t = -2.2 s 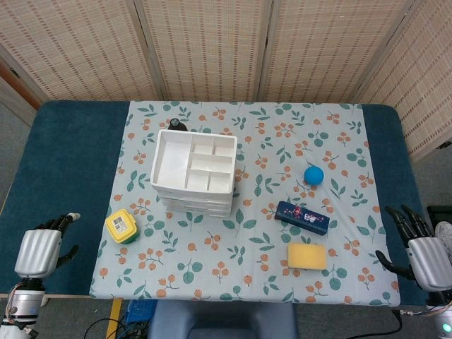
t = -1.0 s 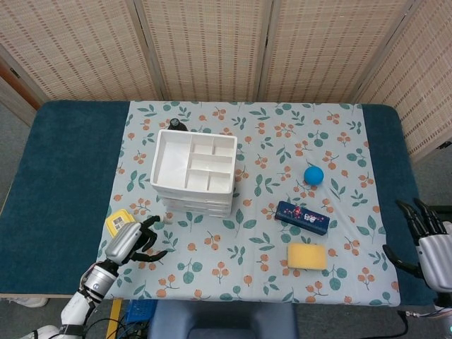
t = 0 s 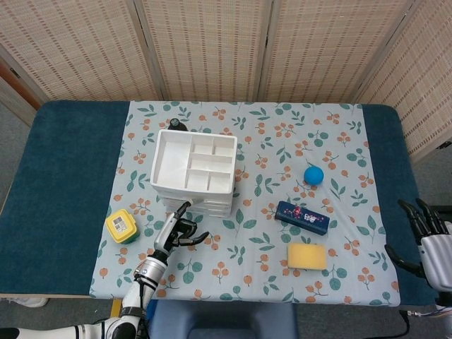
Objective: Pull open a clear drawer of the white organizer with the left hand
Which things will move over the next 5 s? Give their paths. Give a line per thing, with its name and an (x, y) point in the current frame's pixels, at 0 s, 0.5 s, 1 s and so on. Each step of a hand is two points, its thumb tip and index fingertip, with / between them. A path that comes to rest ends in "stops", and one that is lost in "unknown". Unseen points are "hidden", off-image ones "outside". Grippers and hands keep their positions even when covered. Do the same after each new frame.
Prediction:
clear drawer: (195, 176) (196, 175) (196, 175) (197, 176) (199, 178) (201, 183) (202, 188) stops
left robot hand: (208, 233)/(201, 201) (212, 230)/(204, 199) (213, 228)/(204, 199) (213, 225)/(204, 200) (214, 228)/(206, 203) (214, 235)/(205, 208) (214, 243)/(203, 213) (207, 253)/(197, 218) (185, 258)/(183, 220) (167, 248)/(168, 210) (167, 239)/(169, 202)

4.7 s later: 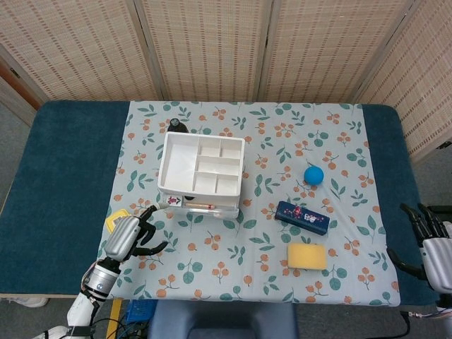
clear drawer: (201, 189) (201, 189) (201, 189) (201, 202) (201, 213) (201, 216) stops
small black cylinder: (189, 195) (189, 195) (189, 195) (188, 207) (187, 218) stops
white mahjong tile: (174, 201) (174, 201) (174, 201) (173, 214) (171, 225) (171, 229) (171, 230) (171, 230) (171, 230) hidden hidden
short wooden pencil: (200, 206) (200, 206) (200, 206) (200, 219) (199, 231) stops
left robot hand: (167, 242)/(168, 205) (167, 237)/(170, 200) (172, 237)/(175, 203) (172, 246)/(175, 216) (169, 256)/(175, 226) (167, 261)/(173, 229) (162, 251)/(170, 221) (169, 232)/(184, 210) (175, 228)/(194, 211) (181, 226)/(200, 212) (184, 225)/(202, 212)
right robot hand: (388, 249)/(402, 205) (391, 251)/(404, 206) (391, 251)/(405, 206) (390, 250)/(404, 206) (390, 250)/(403, 206) (392, 249)/(406, 204) (393, 248)/(407, 203) (399, 245)/(414, 199) (399, 245)/(416, 199) stops

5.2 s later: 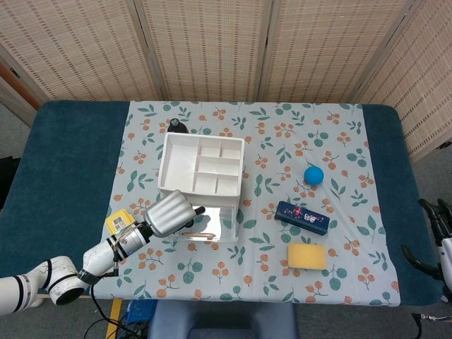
small black cylinder: (188, 222) (192, 220) (192, 219) (192, 218) (191, 218) (191, 218) (182, 214) (146, 207) (118, 211) (126, 223) (126, 223)
left robot hand: (185, 225)/(203, 213) (188, 222)/(205, 211) (189, 222)/(205, 211) (189, 221)/(204, 210) (188, 221)/(202, 209) (188, 221)/(201, 210) (178, 215)/(190, 203) (141, 210)/(149, 195) (113, 214)/(120, 198) (121, 226)/(131, 210) (112, 223)/(124, 196)

